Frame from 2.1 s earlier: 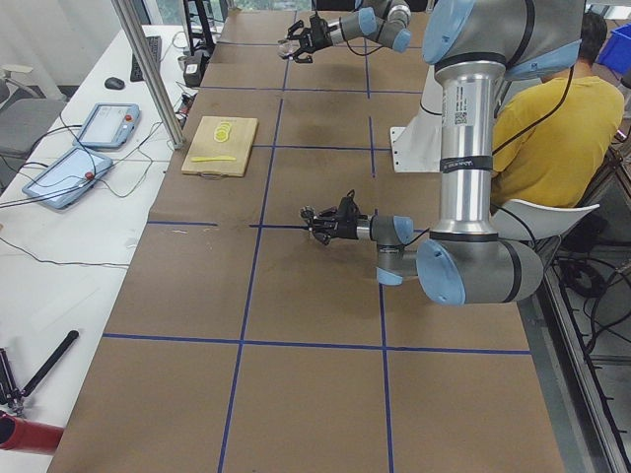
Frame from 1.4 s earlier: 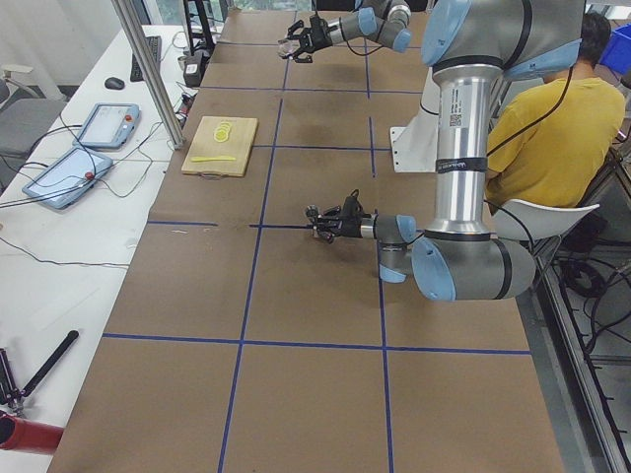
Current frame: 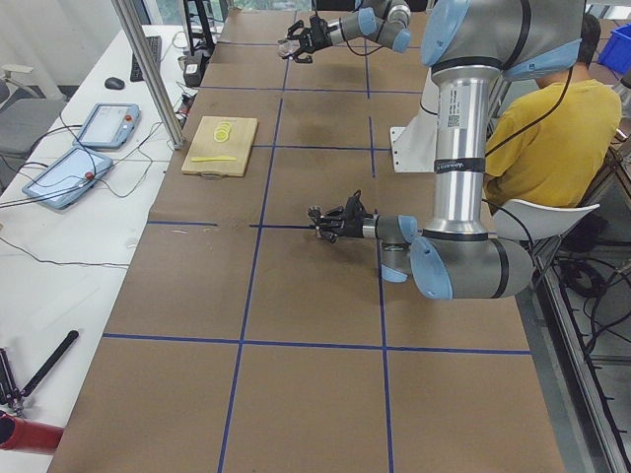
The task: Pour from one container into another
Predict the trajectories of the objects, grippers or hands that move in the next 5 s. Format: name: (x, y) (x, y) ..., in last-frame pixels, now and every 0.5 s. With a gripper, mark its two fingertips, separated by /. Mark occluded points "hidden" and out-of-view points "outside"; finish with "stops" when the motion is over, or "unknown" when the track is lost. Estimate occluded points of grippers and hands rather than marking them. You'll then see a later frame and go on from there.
robot's left gripper: (310, 226)/(312, 221) (310, 228)/(313, 220) (309, 229)/(314, 218) (309, 230)/(316, 209) (309, 217)/(317, 196) (308, 204)/(319, 183) (288, 203)/(304, 186) (260, 224)/(281, 211) (235, 261)/(261, 247) (218, 293)/(244, 275) (219, 344)/(243, 319)

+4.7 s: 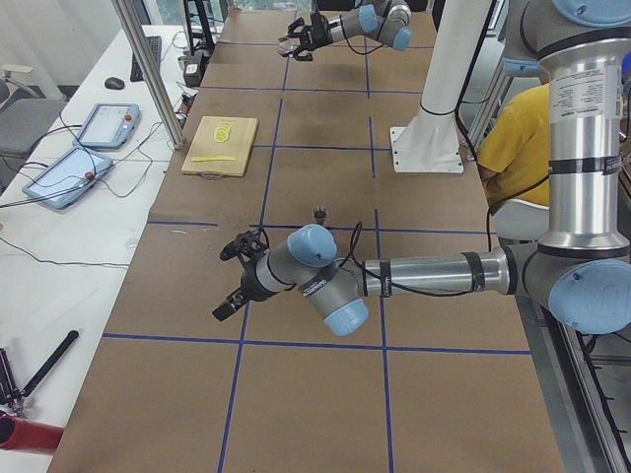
clear glass cup: (286, 46) (286, 46) (287, 46) (288, 46) (290, 45) (296, 46) (303, 49) (312, 57) (318, 63) (319, 67) (321, 72)
robot's left gripper: (216, 315)/(241, 294) (226, 360)/(249, 332) (260, 367)/(275, 332) (267, 361)/(279, 325) (266, 358)/(279, 323) stops
robot's right gripper: (280, 58)/(277, 45) (280, 58)/(277, 44) (281, 57)/(277, 44) (281, 58)/(278, 45) (285, 56)/(282, 44) (291, 52)/(289, 41) (299, 59)/(299, 50) (309, 66)/(309, 59) (313, 72)/(314, 65) (315, 75)/(316, 68) (317, 77)/(317, 71)

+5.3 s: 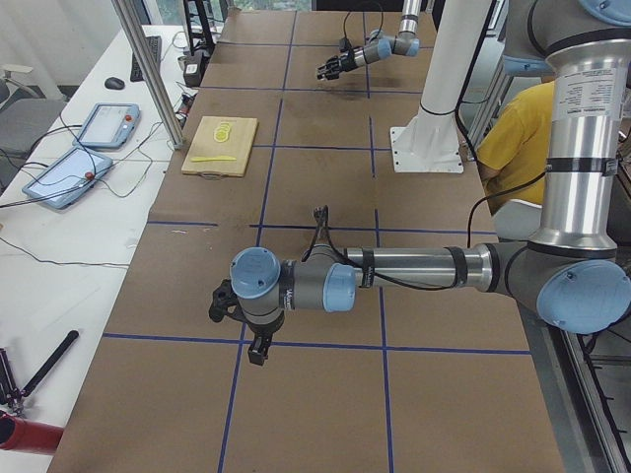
robot's right gripper: (317, 80)/(318, 74) (320, 86)/(320, 79) (320, 89)/(321, 83) (321, 90)/(321, 84) (321, 91)/(321, 82) (322, 92)/(322, 80) (322, 92)/(322, 80) (322, 92)/(322, 81) (322, 94)/(322, 82) (322, 92)/(321, 79) (319, 82)/(319, 69)

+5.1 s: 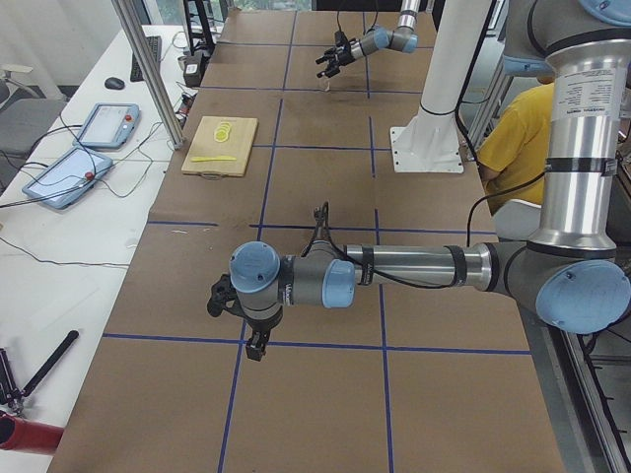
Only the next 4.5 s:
robot's right gripper: (316, 79)/(316, 66) (303, 65)/(301, 53) (302, 32)/(298, 21) (317, 10)/(314, 1) (331, 9)/(331, 1) stops

